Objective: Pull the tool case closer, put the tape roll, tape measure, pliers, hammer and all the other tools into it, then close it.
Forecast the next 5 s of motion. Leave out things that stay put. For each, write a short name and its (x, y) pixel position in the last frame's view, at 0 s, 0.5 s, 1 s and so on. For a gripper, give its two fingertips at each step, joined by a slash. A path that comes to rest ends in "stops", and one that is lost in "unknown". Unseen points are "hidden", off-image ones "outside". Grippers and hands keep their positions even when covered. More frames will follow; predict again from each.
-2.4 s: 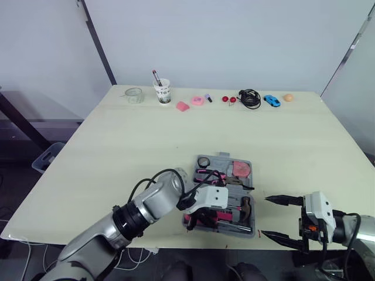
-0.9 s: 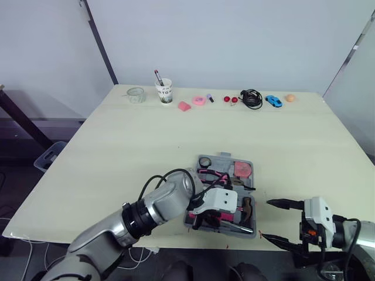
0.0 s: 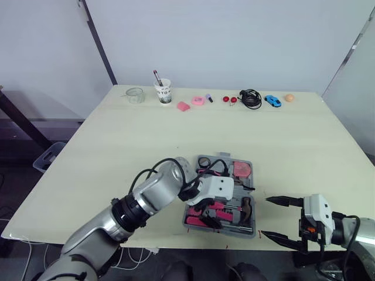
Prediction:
left gripper: (222, 226)/(221, 229) (224, 195)/(223, 209) (222, 220)/(221, 222) (221, 221)/(220, 224) (195, 193)/(196, 196) (168, 179)/(173, 184) (143, 186)/(155, 196) (129, 190)/(144, 203) (161, 187)/(164, 192) (181, 190)/(181, 192) (185, 188)/(186, 189)
right gripper: (265, 199)/(261, 231) (266, 196)/(261, 227) (265, 196)/(260, 226) (265, 196)/(260, 226) (284, 189)/(273, 211) (300, 188)/(284, 205) (309, 193)/(292, 210) (308, 196)/(293, 211) (273, 189)/(268, 198) (257, 194)/(256, 196) (247, 193)/(247, 194)

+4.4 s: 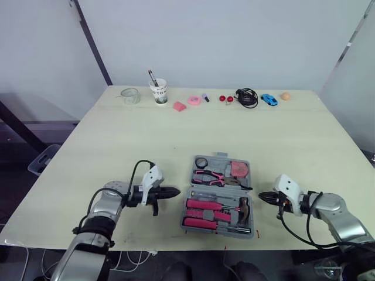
grey tool case: (221, 196) (221, 196) (221, 196) (221, 196) (221, 200) (222, 205) (223, 206) stops
pink-handled screwdriver: (215, 225) (215, 225) (215, 225) (215, 225) (215, 230) (217, 236) (218, 239) stops
pink-handled hammer: (223, 207) (223, 207) (223, 207) (223, 207) (223, 212) (224, 216) (224, 218) stops
pink and black pliers: (216, 179) (216, 179) (216, 179) (216, 179) (216, 182) (215, 187) (214, 188) stops
pink tape measure: (241, 169) (241, 169) (241, 169) (241, 169) (241, 172) (240, 174) (238, 176) stops
black tape roll: (203, 162) (203, 162) (203, 162) (203, 162) (203, 166) (200, 170) (199, 172) stops
pink utility knife: (210, 214) (210, 214) (210, 214) (210, 214) (210, 219) (212, 226) (212, 228) stops
clear tester screwdriver: (213, 196) (213, 196) (213, 196) (213, 196) (213, 200) (213, 205) (213, 207) stops
left gripper: (180, 190)/(180, 192) (184, 188)/(185, 190) (189, 186)/(189, 188) (194, 185)/(194, 186) (194, 188)/(194, 190) (194, 195)/(194, 196) (193, 198)/(193, 199) stops
right gripper: (259, 194)/(258, 196) (247, 193)/(247, 194) (247, 193)/(246, 194) (247, 193)/(246, 194) (248, 197)/(248, 198) (248, 199)/(248, 200) stops

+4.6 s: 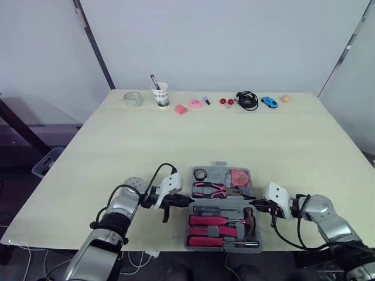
grey tool case: (223, 208) (223, 208) (223, 208) (223, 208) (223, 208) (223, 208) (223, 208) (223, 208) (224, 206) (225, 214) (225, 223)
left gripper: (195, 200)/(195, 201) (194, 200)/(194, 201) (194, 200)/(194, 201) (193, 200)/(193, 201) (181, 200)/(182, 201) (199, 211)/(200, 214) (206, 218)/(207, 220) (208, 222)/(209, 225) (205, 224)/(206, 226) (179, 220)/(179, 222) (148, 201)/(153, 211)
right gripper: (249, 203)/(248, 204) (248, 201)/(248, 202) (248, 200)/(247, 201) (251, 200)/(250, 201) (264, 194)/(264, 196) (257, 172)/(249, 180) (247, 171)/(240, 175) (237, 176)/(234, 173) (238, 170)/(235, 170) (247, 180)/(249, 188) (274, 186)/(270, 203)

